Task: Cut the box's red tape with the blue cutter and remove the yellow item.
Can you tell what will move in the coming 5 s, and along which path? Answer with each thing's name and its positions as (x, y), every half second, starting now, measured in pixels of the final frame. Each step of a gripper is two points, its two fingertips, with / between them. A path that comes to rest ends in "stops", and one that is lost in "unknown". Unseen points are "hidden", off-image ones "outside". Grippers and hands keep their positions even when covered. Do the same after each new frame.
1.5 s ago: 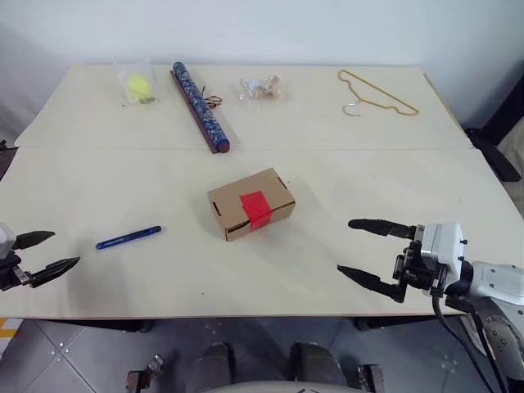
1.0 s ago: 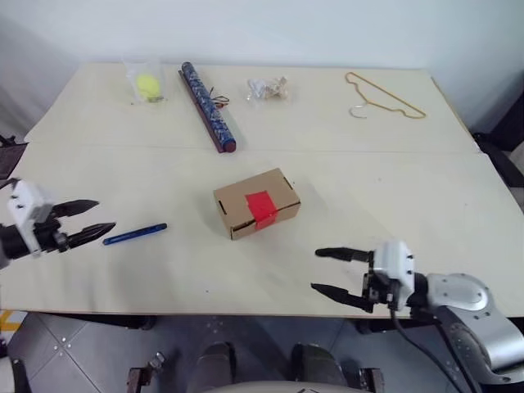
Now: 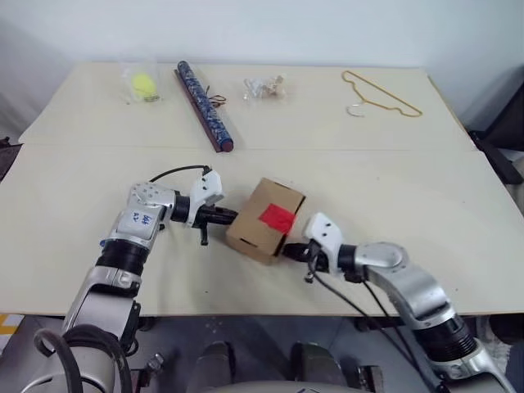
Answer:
cardboard box with red tape: (266, 220) (280, 217) (293, 214) (298, 212) (302, 212) stops
blue cutter: (132, 235) (131, 235) (131, 236) (126, 239) (131, 236) (131, 236) (131, 236) (151, 244) (230, 277) (289, 279) (291, 280)
left gripper: (244, 217)/(244, 219) (193, 211)/(201, 225) (141, 204)/(157, 230) (29, 232)/(54, 260) (81, 227)/(93, 260) (118, 226)/(126, 251) (122, 233)/(125, 244) (145, 245)/(145, 250) (225, 272)/(223, 279) (283, 278)/(281, 282) (284, 278)/(283, 282)
right gripper: (282, 248)/(282, 251) (308, 234)/(306, 254) (334, 220)/(331, 256) (327, 228)/(329, 282) (322, 230)/(323, 286) (326, 238)/(327, 293) (326, 240)/(325, 295) (330, 242)/(328, 297) (341, 259)/(339, 300) (321, 283)/(321, 285) (304, 277)/(304, 280)

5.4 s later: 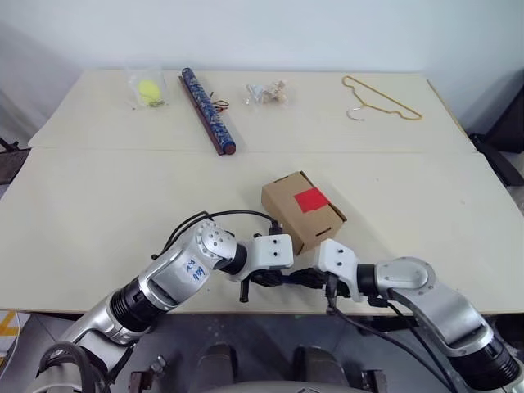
blue cutter: (292, 279) (288, 280) (301, 271) (310, 266) (311, 264) (327, 257) (368, 239) (355, 183) (343, 176) (341, 172) (339, 176)
left gripper: (286, 278)/(284, 282) (280, 278)/(278, 282) (297, 267)/(295, 272) (306, 260)/(305, 265) (307, 260)/(305, 265) (294, 243)/(293, 249) (260, 201)/(262, 209) (291, 189)/(291, 194) (299, 188)/(299, 191) (302, 189)/(302, 191) (304, 190)/(304, 193)
right gripper: (289, 275)/(289, 278) (296, 275)/(297, 281) (300, 271)/(301, 276) (301, 266)/(301, 270) (301, 263)/(301, 267) (321, 256)/(321, 260) (371, 242)/(371, 246) (354, 185)/(354, 189) (340, 177)/(340, 180) stops

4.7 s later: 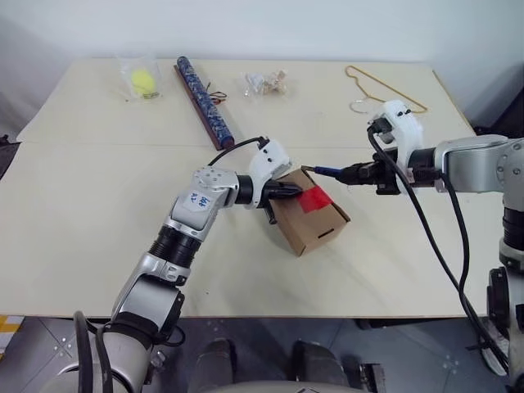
cardboard box with red tape: (305, 211) (306, 212) (306, 213) (306, 213) (308, 214) (309, 214) (313, 217) (316, 219) stops
blue cutter: (338, 174) (340, 178) (342, 183) (340, 185) (344, 191) (347, 198) (358, 212) (369, 226) (376, 235) (373, 231) (378, 236)
left gripper: (303, 189)/(303, 192) (304, 191)/(304, 193) (305, 192)/(305, 195) (307, 194)/(307, 198) (309, 196)/(309, 199) (310, 197)/(310, 200) (315, 200)/(315, 203) (318, 202)/(318, 205) stops
right gripper: (335, 174)/(335, 178) (337, 180)/(337, 183) (339, 185)/(339, 188) (337, 187)/(337, 191) (341, 194)/(341, 198) (344, 201)/(344, 205) (352, 220)/(352, 223) (359, 238)/(359, 241) (365, 250)/(365, 253) (363, 247)/(364, 250) (368, 252)/(369, 256)

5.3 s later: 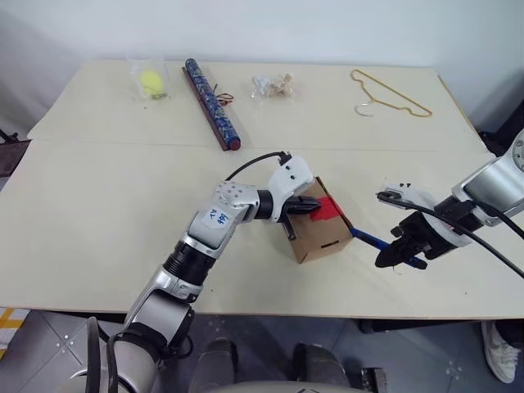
cardboard box with red tape: (317, 219) (315, 219) (309, 219) (306, 218) (307, 218) (305, 236) stops
blue cutter: (385, 246) (391, 216) (419, 208) (413, 219) stops
left gripper: (321, 204)/(321, 206) (317, 204)/(317, 206) (269, 187)/(269, 189) (259, 211)/(259, 214) (274, 218)/(274, 220) (276, 232)/(276, 234) (275, 238)/(275, 241) (311, 220)/(310, 223) (314, 224)/(314, 228) stops
right gripper: (375, 263)/(376, 266) (380, 231)/(381, 234) (413, 223)/(413, 226) (396, 199)/(391, 210) (332, 201)/(332, 204) (331, 246)/(331, 250) (340, 234)/(340, 237) (343, 232)/(343, 234) (325, 239)/(325, 242) (336, 243)/(336, 246) (333, 242)/(333, 244)

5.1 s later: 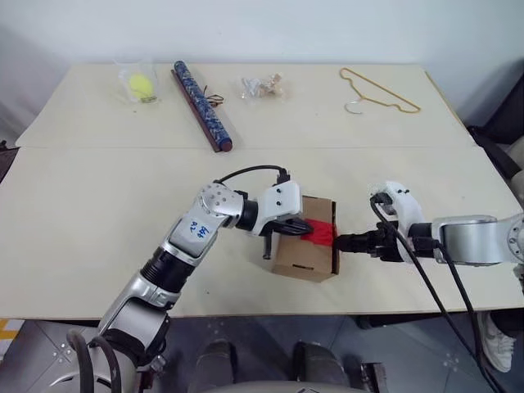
cardboard box with red tape: (306, 238) (308, 238) (309, 240) (314, 241) (321, 242) (325, 243) stops
blue cutter: (411, 221) (411, 223) (409, 228) (412, 230) (415, 231) (417, 232) (419, 233) (419, 233) (412, 230) stops
left gripper: (314, 228)/(313, 231) (314, 229)/(314, 233) (315, 231)/(314, 234) (316, 234)/(315, 237) (317, 237)/(316, 240) (322, 237)/(321, 240) (328, 236)/(327, 239) (331, 235)/(330, 238) (327, 234)/(326, 237) stops
right gripper: (332, 242)/(332, 244) (331, 240)/(331, 243) (333, 241)/(333, 244) (338, 242)/(338, 245) (344, 242)/(344, 245) (348, 244)/(348, 247) (352, 247)/(352, 250) (362, 249)/(362, 253) (394, 252)/(394, 255) (383, 239)/(383, 241) (351, 243)/(351, 246)

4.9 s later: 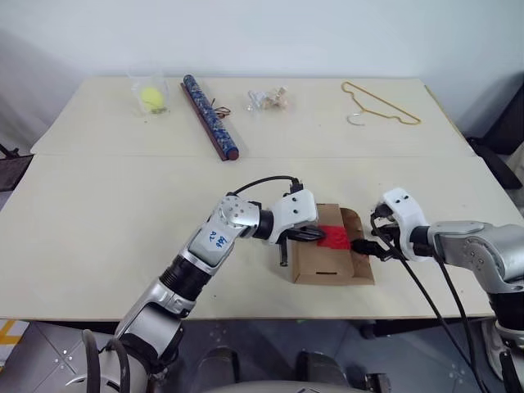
cardboard box with red tape: (328, 244) (326, 244) (324, 243) (319, 241) (316, 241) (342, 231) (360, 213) (350, 206) (346, 202) (349, 202) (358, 203)
blue cutter: (410, 228) (408, 226) (405, 224) (399, 222) (397, 221) (419, 229) (425, 231) (414, 224) stops
left gripper: (326, 233)/(325, 237) (324, 233)/(323, 236) (323, 233)/(322, 236) (317, 231)/(316, 234) (314, 229)/(313, 233) (328, 222)/(328, 225) (327, 227)/(327, 229) (309, 220)/(309, 222) (342, 193)/(342, 196) (350, 192)/(350, 195) (345, 192)/(345, 195)
right gripper: (350, 243)/(350, 246) (352, 242)/(352, 244) (354, 240)/(354, 242) (342, 240)/(342, 242) (334, 242)/(334, 245) (357, 230)/(357, 233) (371, 205)/(373, 208) (362, 195)/(363, 198) (359, 191)/(360, 194) (363, 191)/(364, 194) (382, 194)/(383, 196)

